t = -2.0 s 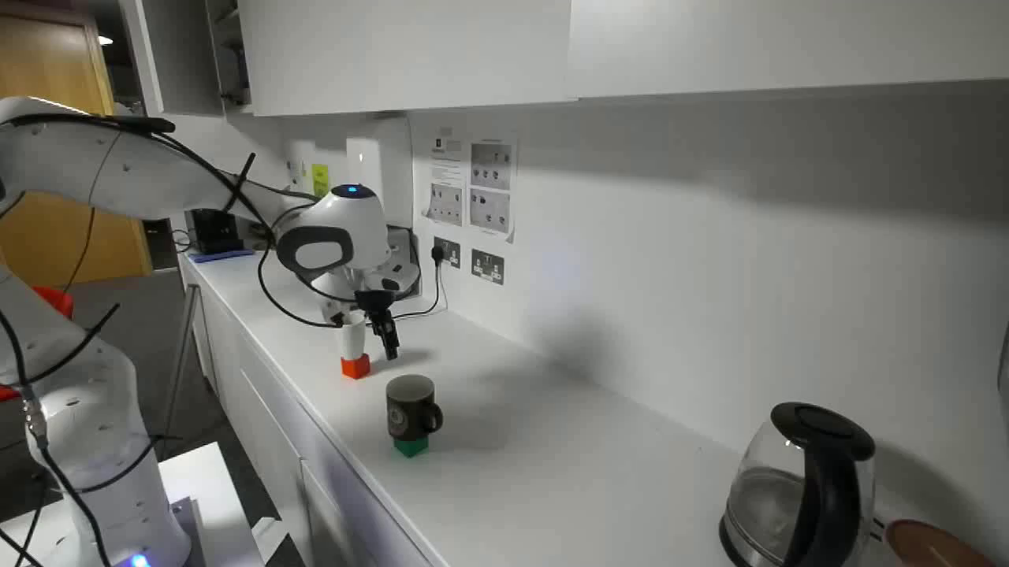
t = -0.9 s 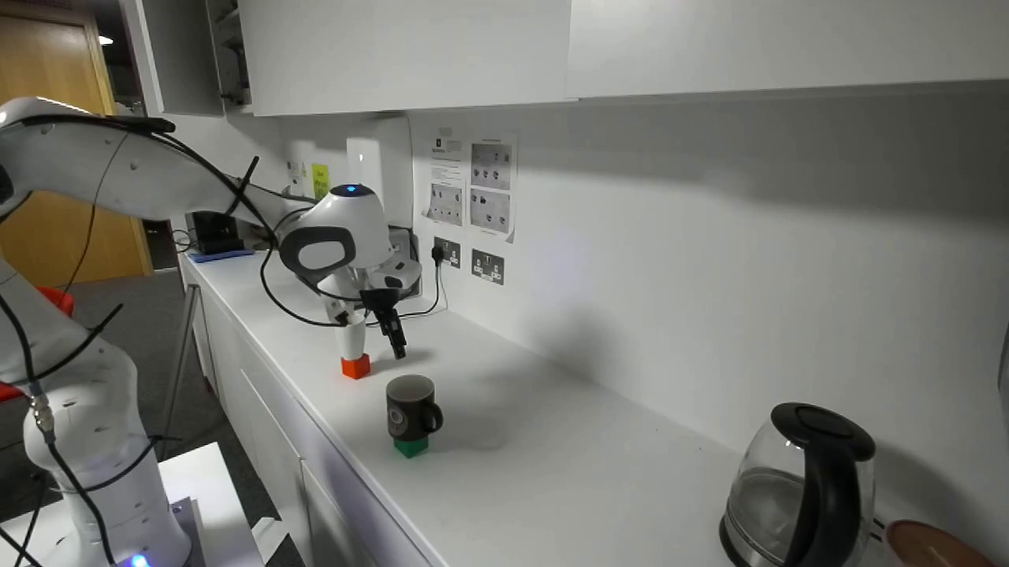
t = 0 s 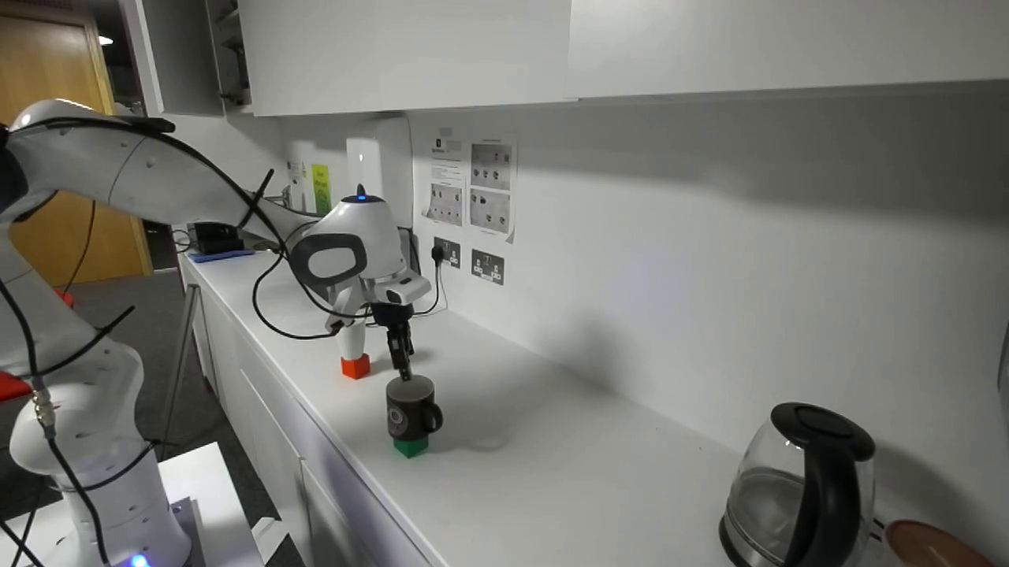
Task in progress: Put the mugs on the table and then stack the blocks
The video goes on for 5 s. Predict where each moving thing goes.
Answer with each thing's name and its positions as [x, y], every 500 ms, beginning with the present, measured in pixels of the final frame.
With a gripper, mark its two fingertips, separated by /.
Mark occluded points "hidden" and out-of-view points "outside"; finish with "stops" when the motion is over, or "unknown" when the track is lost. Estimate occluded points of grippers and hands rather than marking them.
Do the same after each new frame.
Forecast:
black mug: [411, 408] [411, 408] [411, 408] [417, 404] [425, 402] [431, 404] [432, 405] [441, 397] [452, 378] [463, 359] [468, 360]
green block: [410, 441] [410, 441] [410, 441] [412, 437] [414, 435] [399, 426] stops
gripper: [409, 380]/[410, 356] [402, 388]/[406, 365] [418, 389]/[414, 367] [431, 395]/[422, 373] [434, 395]/[428, 382] [432, 391]/[431, 388] [433, 392]/[431, 390] [441, 387]/[440, 384] [452, 366]/[450, 364] [460, 348]/[458, 346] [465, 349]/[463, 347]

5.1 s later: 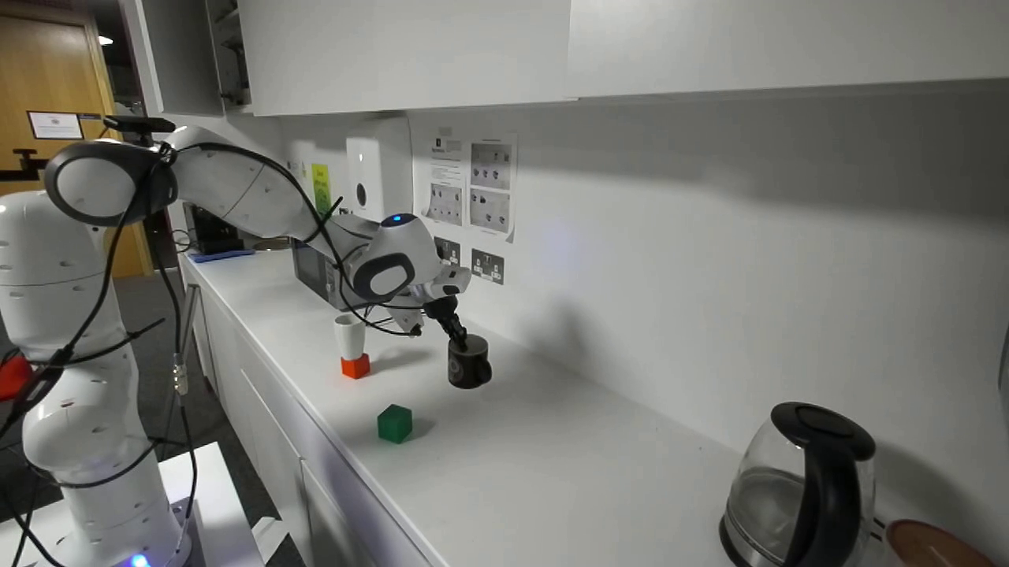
black mug: [468, 361] [469, 369] [469, 377] stops
gripper: [465, 351]/[463, 349] [464, 366]/[462, 364] [467, 371]/[465, 370] [474, 371]/[466, 362] [475, 370]/[460, 352] [461, 365]/[447, 346] [425, 344]/[409, 329] [381, 321]/[360, 314] [365, 314]/[339, 310] [368, 315]/[339, 313] [378, 310]/[349, 308]

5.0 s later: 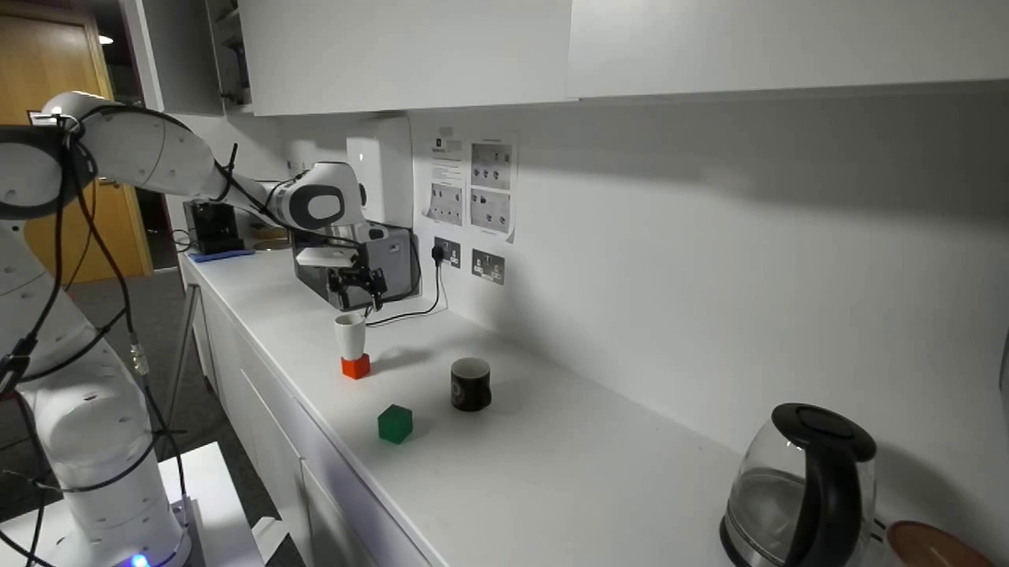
gripper: [378, 310]/[349, 308] [389, 315]/[360, 311] [390, 318]/[361, 313] [385, 322]/[354, 318] [386, 321]/[355, 317] [389, 324]/[357, 319] [389, 328]/[358, 323] [383, 331]/[351, 325] [379, 332]/[348, 324] [378, 333]/[347, 325] [369, 338]/[351, 333]

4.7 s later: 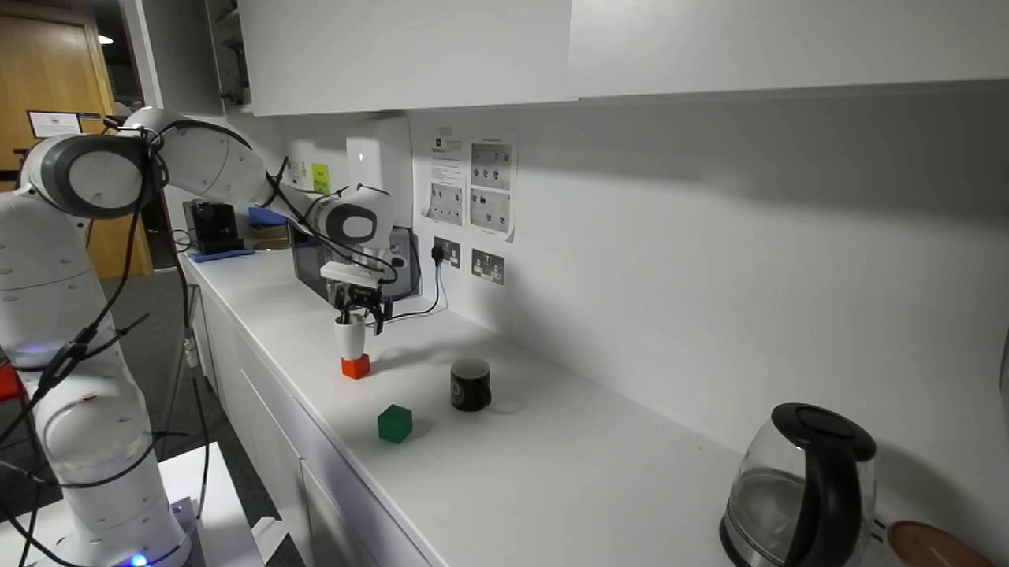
white mug: [350, 335] [347, 335] [363, 323] [380, 311] [397, 298] [426, 314] [444, 328] [446, 338] [449, 347] stops
gripper: [377, 335]/[347, 328] [365, 338]/[353, 335] [360, 332]/[358, 331] [374, 314]/[371, 313] [407, 302]/[405, 300] [438, 316]/[436, 315] [454, 332]/[453, 331] [454, 343]/[452, 341] [452, 353]/[450, 352] [453, 353]/[451, 351] [459, 352]/[449, 342]

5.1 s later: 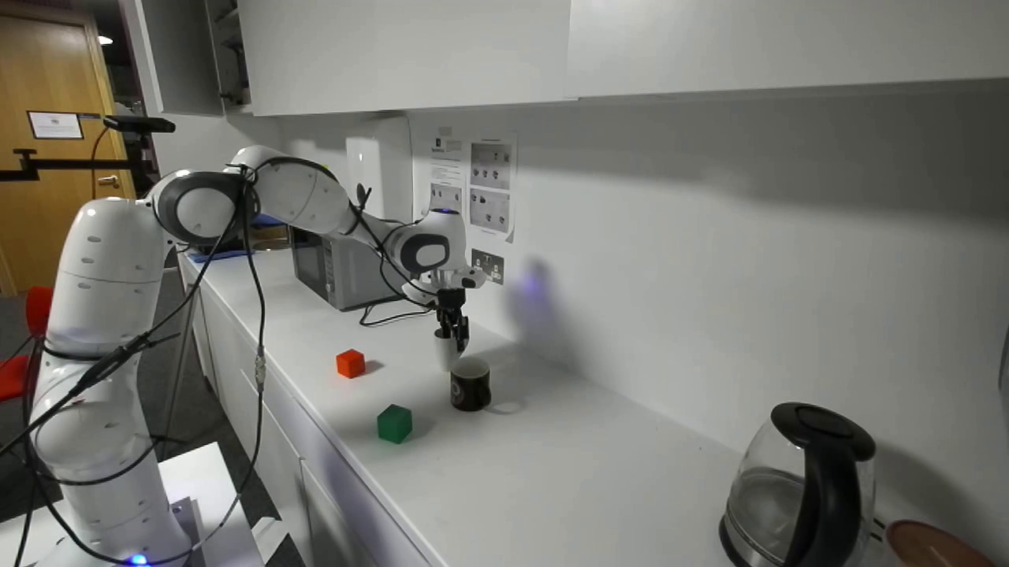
gripper: [460, 352]/[448, 340] [460, 334]/[446, 319] [431, 323]/[416, 306] [403, 350]/[388, 328] [399, 383]/[384, 359] [406, 401]/[382, 379] [413, 418]/[383, 396] [418, 424]/[388, 403] [417, 430]/[387, 409] stops

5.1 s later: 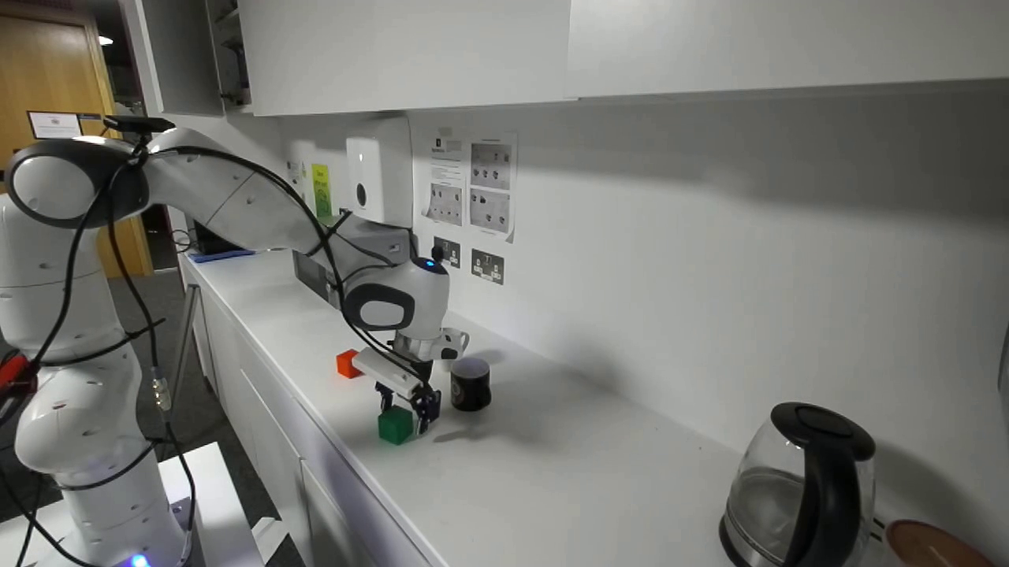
green block: [396, 425] [396, 425] [399, 426] [400, 406] [400, 378] [397, 354] [385, 338] [373, 325] [365, 324] [362, 330] [349, 329]
gripper: [419, 434]/[388, 414] [419, 434]/[388, 415] [413, 433]/[394, 421] [416, 422]/[398, 410] [416, 388]/[401, 377] [406, 357]/[394, 347] [392, 342]/[383, 332] [378, 331]/[373, 321] [369, 328]/[368, 318] [366, 335]/[367, 325] [354, 337]/[355, 327]

